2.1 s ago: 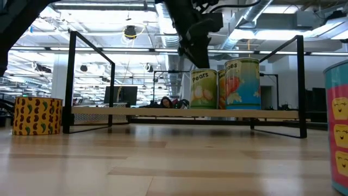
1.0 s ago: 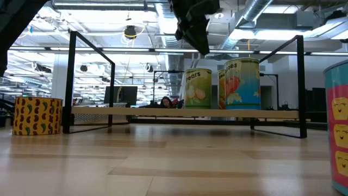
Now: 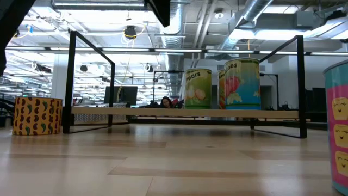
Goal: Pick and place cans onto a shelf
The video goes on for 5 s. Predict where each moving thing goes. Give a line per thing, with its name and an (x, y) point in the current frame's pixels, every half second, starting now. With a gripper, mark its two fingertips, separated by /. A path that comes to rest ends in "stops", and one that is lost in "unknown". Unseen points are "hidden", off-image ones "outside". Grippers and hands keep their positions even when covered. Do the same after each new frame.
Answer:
robot's left gripper: (166, 28)/(167, 27) outside outside outside (28, 12)/(26, 8) (13, 63)/(14, 58) (22, 75)/(26, 68) (19, 88)/(27, 82) (16, 106)/(26, 102) (20, 104)/(21, 104) outside
robot's right gripper: outside outside (273, 2)/(273, 5) (282, 4)/(282, 7) (281, 4)/(281, 7) (278, 3)/(279, 6) (276, 5)/(277, 8) (279, 3)/(279, 6) outside/(281, 2) stops

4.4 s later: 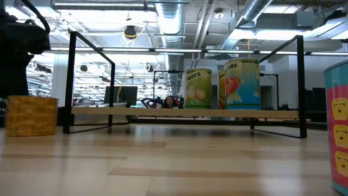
yellow bean-patterned can: (32, 116) hidden hidden hidden (146, 43) (151, 77) (160, 89) (162, 93) (161, 95) stops
robot's left gripper: (20, 106)/(23, 105) (6, 68)/(6, 68) outside outside (144, 38)/(144, 38) (153, 73)/(153, 73) (160, 82)/(160, 82) (162, 84)/(162, 84) (161, 84)/(162, 84) (167, 73)/(168, 72) (153, 6)/outside

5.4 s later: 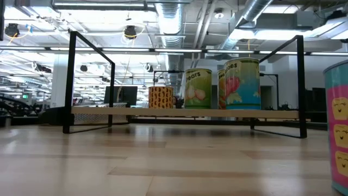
short light blue can: hidden hidden hidden hidden (26, 146) (28, 136) (81, 131) (123, 130) stops
robot's left gripper: outside outside outside outside outside (19, 111)/(19, 111) (107, 114)/(107, 114) (137, 110)/(135, 109) (192, 52)/(187, 53) (163, 40)/(160, 40) (144, 10)/(143, 8)
robot's right gripper: outside/(278, 1) outside outside outside outside outside outside outside outside outside outside

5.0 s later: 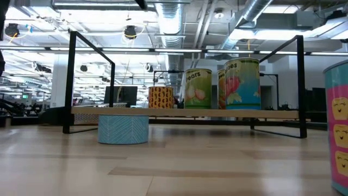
short yellow and green can: hidden hidden hidden hidden hidden hidden hidden (138, 34) (132, 74) (133, 92) (132, 98)
robot's left gripper: (144, 10)/(143, 8) (130, 3)/(130, 1) (126, 18)/(124, 16) (120, 10)/(119, 7) outside outside outside outside outside outside outside
robot's right gripper: outside outside outside outside outside outside (175, 15)/(175, 16) (155, 39)/(155, 39) (143, 78)/(143, 78) (145, 89)/(147, 90) (134, 86)/(139, 89)

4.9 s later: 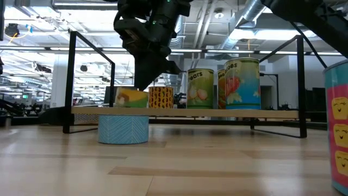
short yellow and green can: (132, 98) (133, 100) (133, 100) (131, 100) (121, 100) stops
robot's left gripper: outside outside outside outside outside outside (121, 4)/outside (127, 45)/(125, 42) (123, 70)/(119, 68) (107, 96)/(104, 95) (115, 100)/(115, 100)
robot's right gripper: (136, 86)/(141, 90) (129, 63)/(131, 66) (149, 76)/(149, 77) (151, 97)/(151, 97) (135, 92)/(135, 92) (149, 28)/(149, 29) outside outside outside stops

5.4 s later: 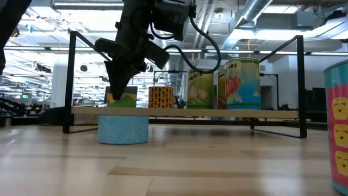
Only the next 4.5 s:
short light blue can: (123, 130) (123, 130) (123, 130) (123, 130) (123, 130) (123, 130) (123, 130) (116, 128) stops
robot's left gripper: (116, 100)/(116, 100) (117, 100)/(117, 100) (118, 90)/(118, 90) (129, 66)/(129, 66) (118, 74)/(114, 73) (127, 80)/(108, 74) (123, 97)/(103, 93) (120, 120)/(99, 117) (120, 103)/(104, 100) (118, 112)/(107, 111)

